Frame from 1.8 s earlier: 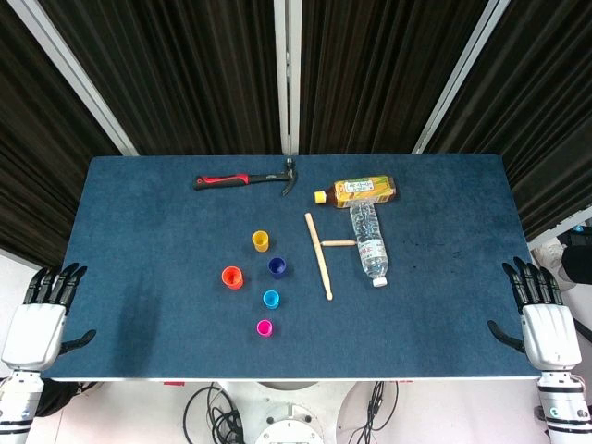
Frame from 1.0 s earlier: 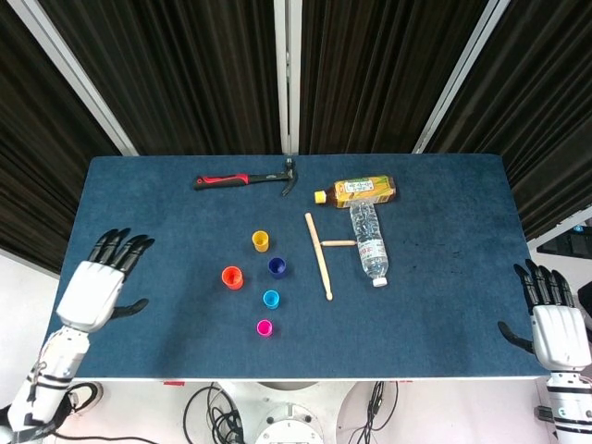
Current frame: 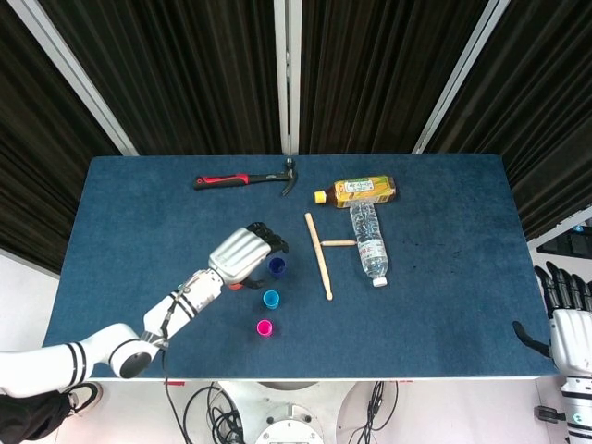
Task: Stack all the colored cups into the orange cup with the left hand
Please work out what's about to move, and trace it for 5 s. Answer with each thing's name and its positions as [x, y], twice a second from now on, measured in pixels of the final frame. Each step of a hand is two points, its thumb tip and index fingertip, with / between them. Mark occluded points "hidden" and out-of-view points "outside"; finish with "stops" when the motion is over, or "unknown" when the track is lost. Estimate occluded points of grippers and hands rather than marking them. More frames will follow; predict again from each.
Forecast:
dark blue cup: [278, 267] [278, 267] [278, 267] [278, 267] [278, 267] [272, 266] [249, 268] [229, 274] stops
left robot hand: [264, 283]/[287, 250] [265, 280]/[291, 253] [268, 278]/[292, 257] [269, 277]/[292, 259] [270, 276]/[291, 260] [265, 275]/[286, 258] [242, 279]/[265, 255] [224, 285]/[243, 258] [228, 285]/[247, 259] [228, 285]/[249, 256] [234, 266]/[256, 232]
right robot hand: [514, 322]/[536, 267] [535, 320]/[561, 267] [535, 319]/[560, 267] [535, 319]/[559, 267] [533, 319]/[556, 268] [532, 319]/[554, 268] stops

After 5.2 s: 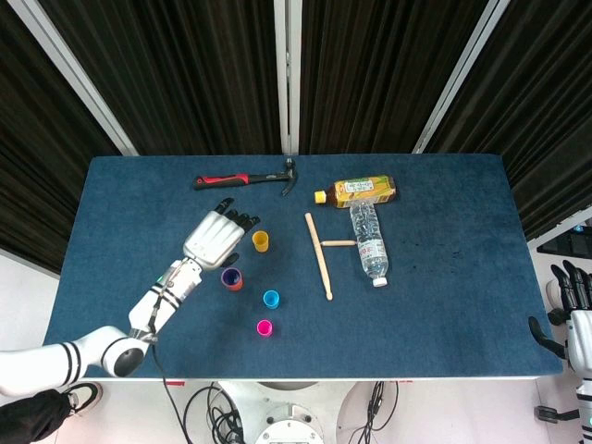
yellow cup: [261, 241] [261, 241] [261, 241] [262, 241] [255, 249] [234, 269] [227, 275] [228, 276] [231, 277] hidden [231, 277]
left robot hand: [237, 256]/[259, 220] [257, 255]/[279, 219] [259, 253]/[276, 226] [260, 251]/[273, 230] [253, 259]/[265, 237] [232, 281]/[244, 256] [226, 289]/[237, 262] [229, 289]/[240, 262] [229, 288]/[245, 255] [264, 300]/[285, 268] [264, 309]/[286, 278]
right robot hand: [531, 318]/[552, 265] [540, 317]/[565, 265] [542, 317]/[568, 265] [542, 318]/[568, 266] [541, 318]/[566, 266] [535, 317]/[557, 266] [533, 318]/[554, 266] [533, 318]/[555, 266] [535, 319]/[557, 267] [536, 320]/[559, 268] [539, 320]/[563, 268]

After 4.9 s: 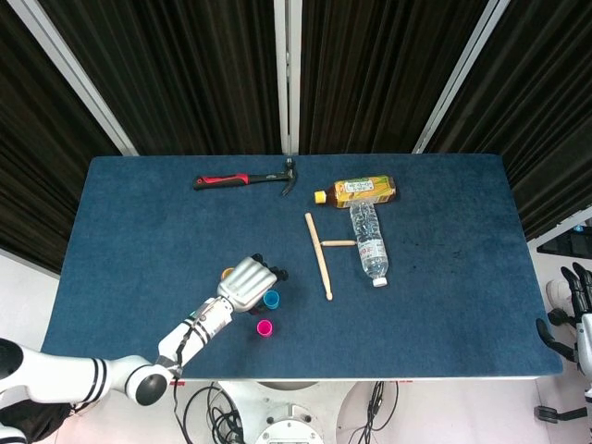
light blue cup: [271, 299] [271, 299] [271, 299] [271, 301] [267, 300] [246, 285] [231, 275] [229, 275] [231, 277] hidden [231, 277]
left robot hand: [264, 308]/[286, 277] [265, 311]/[288, 281] [265, 311]/[286, 285] [265, 311]/[284, 291] [261, 311]/[279, 288] [243, 298]/[256, 273] [230, 289]/[239, 262] [228, 287]/[239, 256] [235, 299]/[255, 262] [250, 324]/[273, 291] [259, 337]/[283, 309]

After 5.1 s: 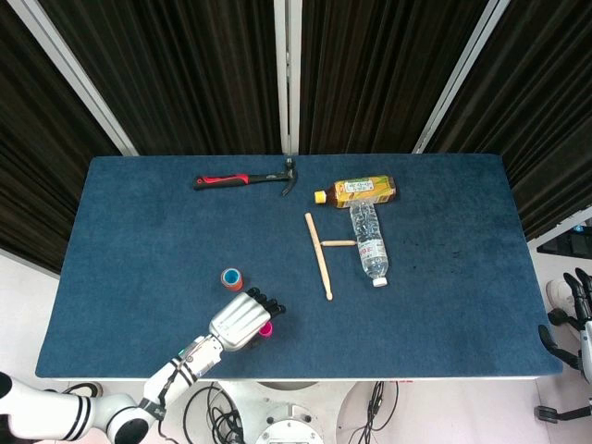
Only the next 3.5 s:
pink cup: [265, 328] [265, 328] [265, 328] [265, 326] [257, 312] [230, 277] stops
left robot hand: [259, 338]/[284, 311] [260, 339]/[284, 316] [260, 338]/[278, 320] [261, 336]/[279, 317] [254, 323]/[270, 302] [232, 289]/[240, 264] [232, 289]/[239, 264] [230, 289]/[248, 247]
right robot hand: [541, 326]/[565, 274] [541, 326]/[565, 274] [539, 326]/[562, 274] [539, 326]/[562, 275] [539, 325]/[562, 274] [536, 325]/[558, 273] stops

